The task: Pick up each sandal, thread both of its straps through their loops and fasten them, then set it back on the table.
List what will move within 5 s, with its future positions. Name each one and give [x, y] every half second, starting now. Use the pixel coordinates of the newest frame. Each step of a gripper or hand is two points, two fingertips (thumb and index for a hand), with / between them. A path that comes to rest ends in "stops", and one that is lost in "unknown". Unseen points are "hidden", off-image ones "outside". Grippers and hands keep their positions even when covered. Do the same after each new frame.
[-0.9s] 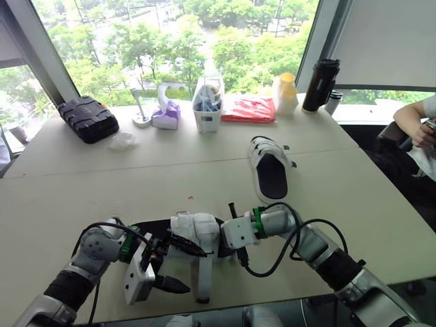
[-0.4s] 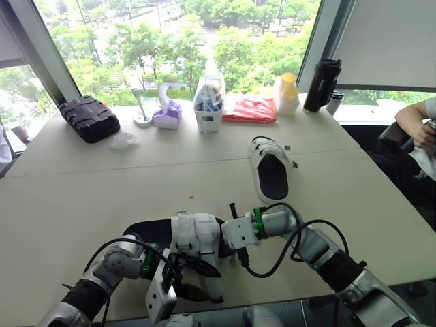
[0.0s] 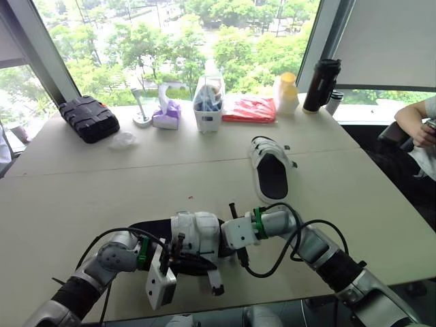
left gripper: [217, 268]/[213, 272] [208, 229]/[206, 230] [208, 206]/[206, 208] [211, 208]/[209, 210] [205, 205]/[209, 213] [195, 195]/[207, 207] [195, 186]/[204, 195] [199, 192]/[206, 198] [204, 196]/[207, 199] [206, 193]/[207, 195] [200, 198]/[200, 200]
human hand: [435, 133]/[435, 140] [434, 132]/[435, 140] [434, 133]/[435, 140] [434, 134]/[435, 142] [432, 135]/[435, 142] [429, 135]/[434, 142] [427, 134]/[432, 141] [425, 133]/[432, 140] [425, 133]/[431, 140] [425, 133]/[431, 140] outside

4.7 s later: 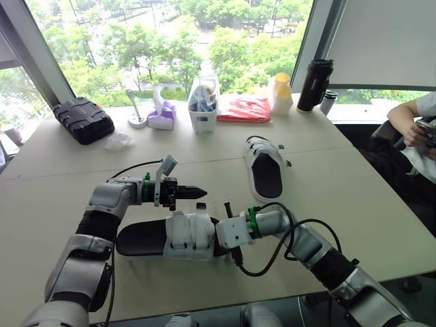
white sandal with black insole: [176, 237] [179, 237] [182, 237] [185, 236] [184, 236] [187, 234] [188, 221] [181, 166] [177, 167] [176, 172] [177, 176]
left gripper: [206, 192]/[208, 193] [195, 201]/[195, 205] [184, 211]/[183, 216] [173, 220]/[170, 228] [187, 229]/[182, 234] [214, 225]/[206, 231] [211, 209]/[205, 215] [184, 141]/[186, 150] [182, 134]/[181, 146] [190, 127]/[184, 148] [199, 151]/[190, 164]
right gripper: [207, 219]/[211, 255] [219, 207]/[223, 244] [231, 196]/[236, 232] [243, 185]/[249, 220] [249, 174]/[253, 210] [250, 174]/[254, 210] [250, 174]/[254, 210] [249, 174]/[251, 210] [247, 175]/[248, 210] [245, 175]/[246, 210] [247, 168]/[250, 203]
human hand: [425, 133]/[431, 140] outside outside outside outside outside outside outside outside [435, 133]/[435, 139] [435, 134]/[435, 141]

